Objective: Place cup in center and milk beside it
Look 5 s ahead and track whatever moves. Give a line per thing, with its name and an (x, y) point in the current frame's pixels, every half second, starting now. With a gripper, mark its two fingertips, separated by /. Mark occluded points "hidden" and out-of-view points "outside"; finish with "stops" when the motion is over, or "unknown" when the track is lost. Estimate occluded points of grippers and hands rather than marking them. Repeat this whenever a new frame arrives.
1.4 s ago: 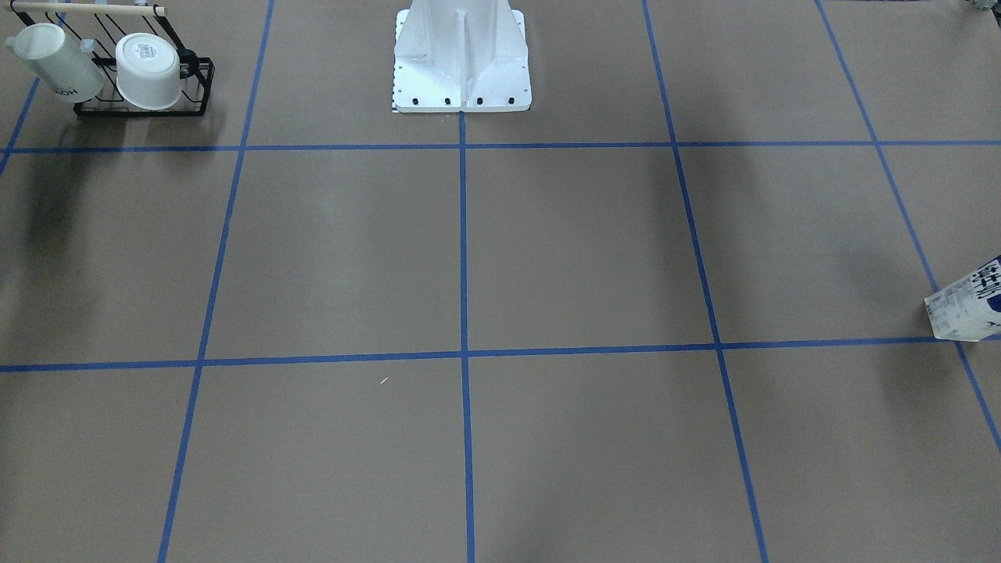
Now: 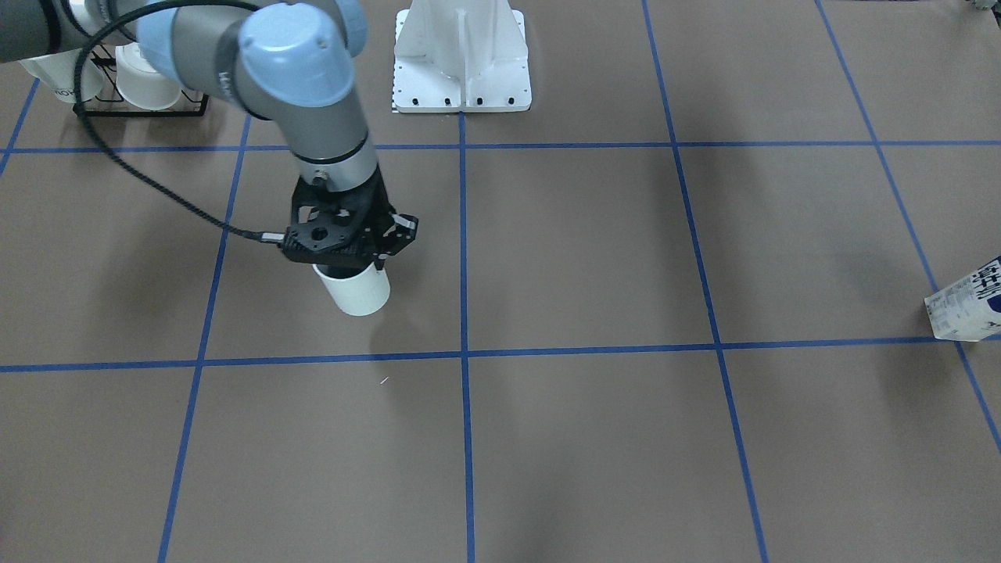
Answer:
white cup: (352, 280) (397, 257) (442, 234) (464, 226) (467, 230) stops
left gripper: (366, 266)/(382, 266) (411, 245)/(426, 246) (455, 224)/(471, 226) (472, 219)/(493, 224) (466, 226)/(498, 236) (460, 234)/(502, 248) outside outside outside outside outside

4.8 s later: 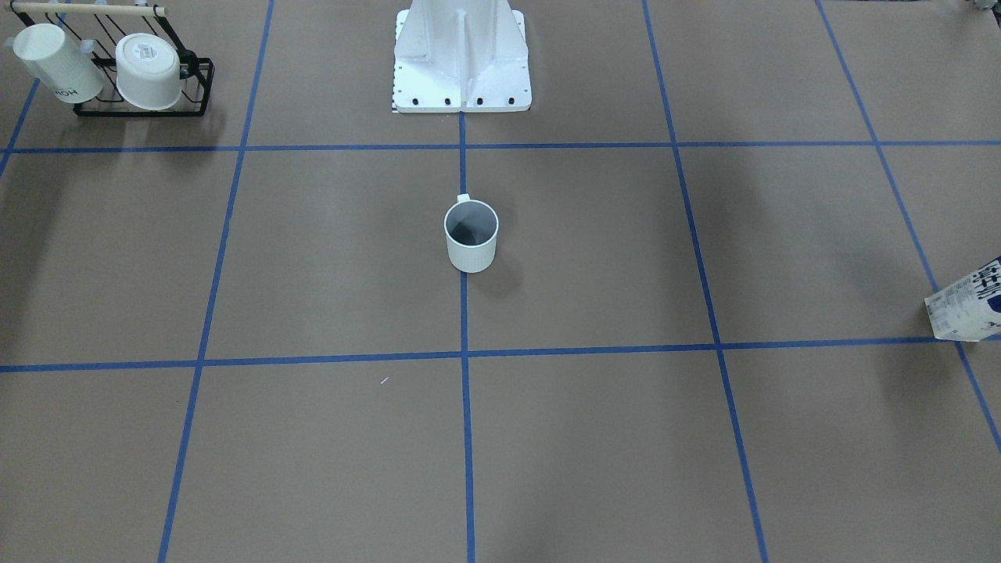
blue and white milk carton: (981, 302) (981, 302) (981, 302) (981, 302) (982, 302) (983, 302) (972, 289) (950, 265) (859, 243) (730, 222) (636, 213)
right gripper: outside outside outside outside outside outside outside (976, 227)/(999, 221) (884, 215)/(914, 206) (740, 196)/(779, 183) (634, 188)/(677, 174)

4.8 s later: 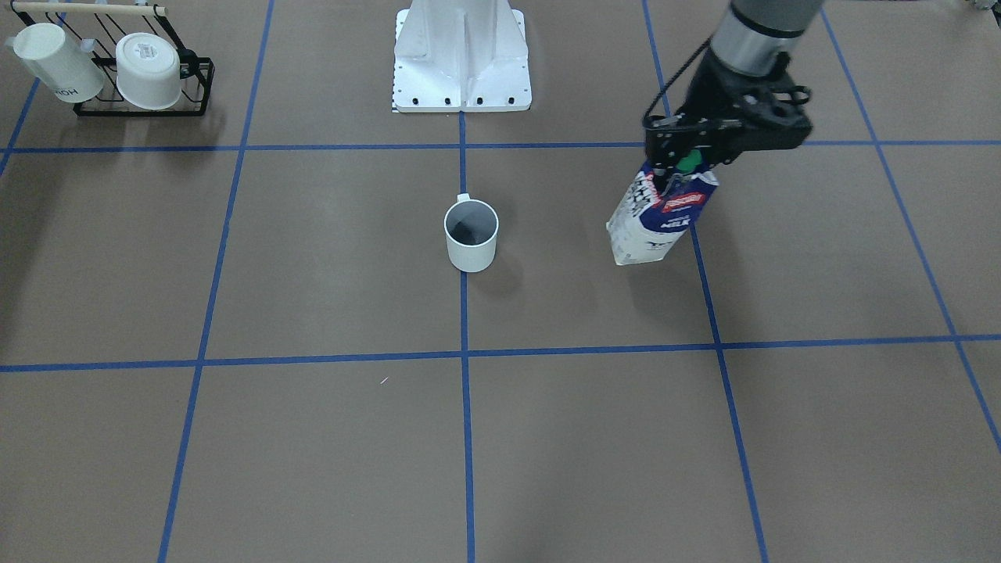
blue and white milk carton: (660, 211) (607, 215) (553, 219) (527, 219) stops
right gripper: (662, 186)/(705, 170) (601, 191)/(643, 178) (540, 195)/(580, 186) (508, 194)/(557, 187) (527, 191)/(591, 186) (672, 202)/(734, 196) (818, 212)/(876, 206) (937, 221)/(993, 214) outside outside outside

